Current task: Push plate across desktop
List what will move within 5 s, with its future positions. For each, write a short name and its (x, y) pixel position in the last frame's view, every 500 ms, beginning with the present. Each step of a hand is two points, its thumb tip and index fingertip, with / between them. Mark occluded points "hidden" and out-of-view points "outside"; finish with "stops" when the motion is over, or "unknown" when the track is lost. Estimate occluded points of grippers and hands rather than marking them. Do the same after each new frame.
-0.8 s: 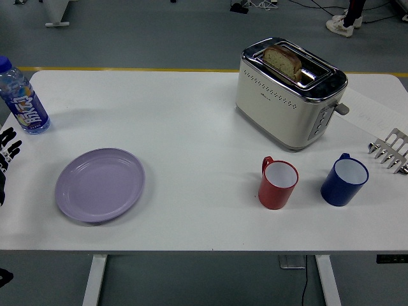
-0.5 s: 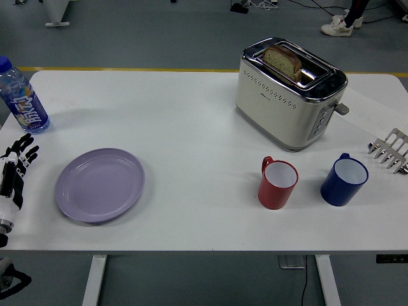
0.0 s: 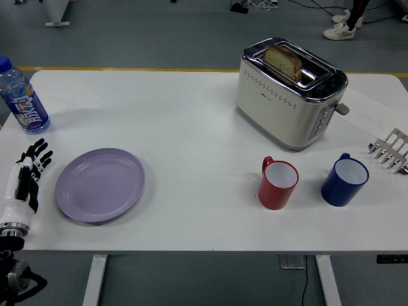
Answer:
purple plate: (100, 185) (100, 185) (106, 184) (116, 184) (135, 187) (159, 194) (177, 199) (188, 203) (192, 202) stops
black and white robot hand: (31, 147)/(43, 139) (40, 150)/(52, 142) (49, 151)/(61, 143) (62, 154)/(74, 145) (82, 154)/(94, 145) (105, 155)/(119, 146) (123, 157)/(138, 148) (137, 158)/(153, 149) (139, 157)/(156, 147) (117, 147)/(135, 138) (61, 125)/(82, 118)

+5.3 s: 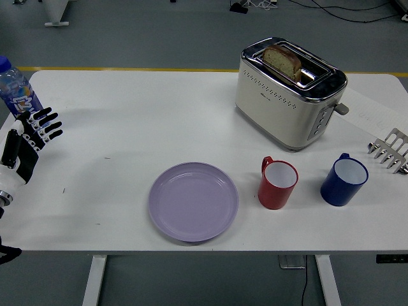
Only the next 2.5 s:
black and white robot hand: (27, 113)/(50, 109) (9, 116)/(29, 114) (0, 117)/(13, 113) (0, 117)/(11, 113) (0, 115)/(10, 112) (0, 113)/(13, 110)

